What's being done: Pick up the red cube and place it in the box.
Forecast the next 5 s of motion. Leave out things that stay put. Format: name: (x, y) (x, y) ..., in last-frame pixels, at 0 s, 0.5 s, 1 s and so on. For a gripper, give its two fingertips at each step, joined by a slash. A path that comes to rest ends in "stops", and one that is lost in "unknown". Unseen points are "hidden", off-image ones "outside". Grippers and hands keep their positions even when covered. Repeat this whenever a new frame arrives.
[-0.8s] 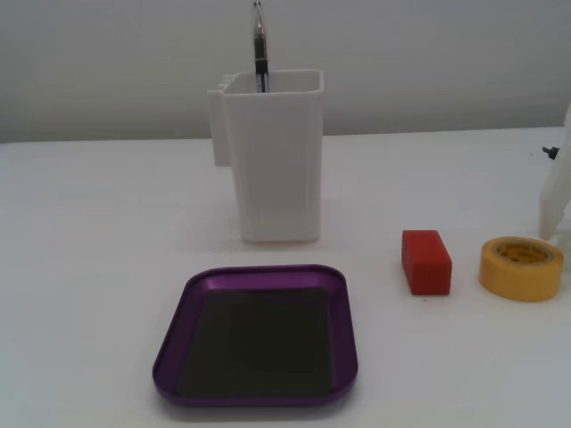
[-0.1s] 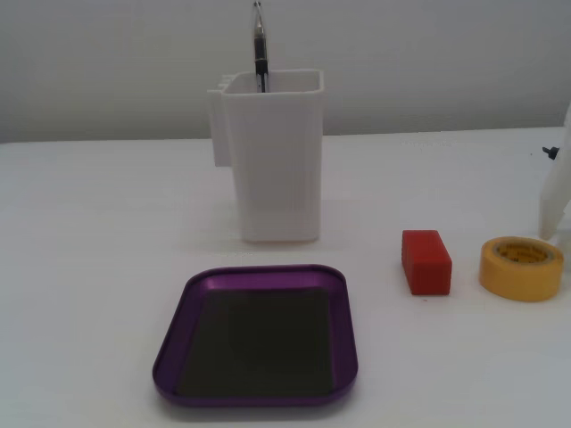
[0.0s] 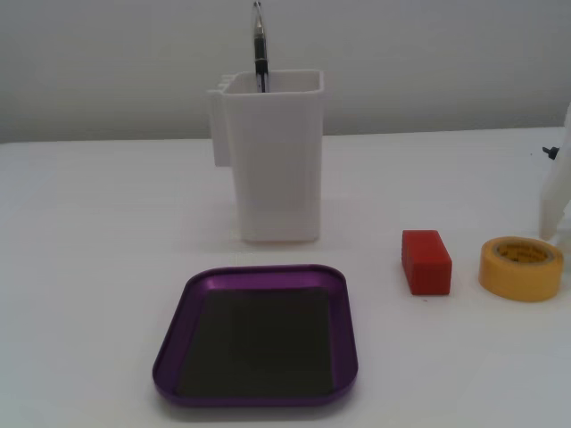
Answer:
red block: (426, 262) (426, 262) (426, 262) (426, 262) (426, 262) (426, 262) (425, 262) (418, 260) (423, 252) (428, 243) (361, 146)
yellow tape roll: (521, 268) (519, 269) (517, 270) (517, 270) (517, 270) (517, 270) (517, 270) (518, 270) (524, 271) (529, 272) (532, 273)
white robot gripper: (545, 238)/(557, 253) (525, 209)/(536, 224) (506, 180)/(517, 195) (481, 126)/(514, 148) (353, 176)/(454, 194) (357, 213)/(456, 228) (358, 239)/(454, 252) (356, 227)/(442, 241) (373, 235)/(449, 241) (389, 242)/(455, 242) (327, 151)/(385, 163)

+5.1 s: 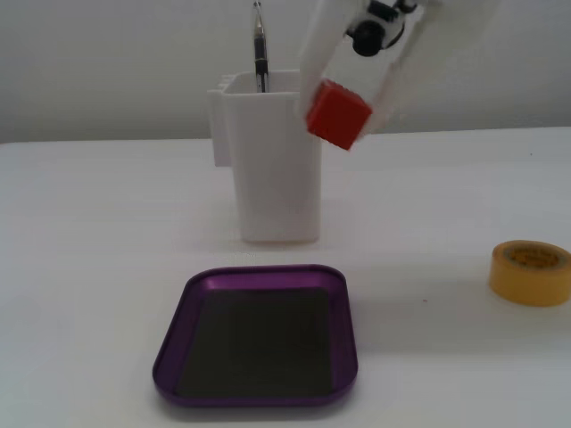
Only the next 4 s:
red block: (338, 114) (295, 137) (297, 226) (304, 241) (306, 256) (292, 273) (278, 289) (269, 299) (269, 299)
white robot gripper: (303, 119)/(360, 137) (252, 141)/(322, 161) (264, 226)/(322, 242) (272, 241)/(329, 256) (276, 252)/(333, 268) (269, 249)/(329, 269) (263, 247)/(326, 270) (286, 190)/(357, 214) (354, 52)/(439, 75)

